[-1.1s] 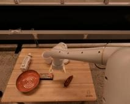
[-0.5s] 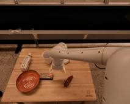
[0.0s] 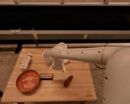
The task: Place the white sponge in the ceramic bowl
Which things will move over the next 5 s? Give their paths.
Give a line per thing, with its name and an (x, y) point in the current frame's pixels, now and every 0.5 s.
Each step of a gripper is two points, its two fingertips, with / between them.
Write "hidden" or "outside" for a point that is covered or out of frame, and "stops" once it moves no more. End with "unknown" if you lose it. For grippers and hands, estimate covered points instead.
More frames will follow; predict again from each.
white sponge: (65, 60) (65, 60) (65, 60) (65, 60) (65, 60) (65, 60) (65, 60) (65, 60) (65, 60) (63, 65) (60, 71)
robot's right gripper: (64, 74)/(49, 74) (64, 74)/(49, 74) (64, 74)/(49, 74) (65, 71)/(51, 72) (69, 64)/(56, 67) (71, 59)/(59, 62) (69, 59)/(58, 62) (69, 60)/(59, 63) (66, 61)/(61, 63) (64, 64)/(61, 65) (61, 72)/(58, 73)

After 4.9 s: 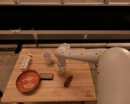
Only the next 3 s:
white sponge: (62, 69) (54, 77) (46, 78) (40, 78) (34, 79) (30, 83) (30, 83)
robot's right gripper: (62, 70)/(59, 71) (55, 76)/(52, 78) (47, 78)/(44, 80) (41, 77)/(37, 81) (38, 75)/(28, 86) (33, 77)/(23, 89) (33, 77)/(23, 89)

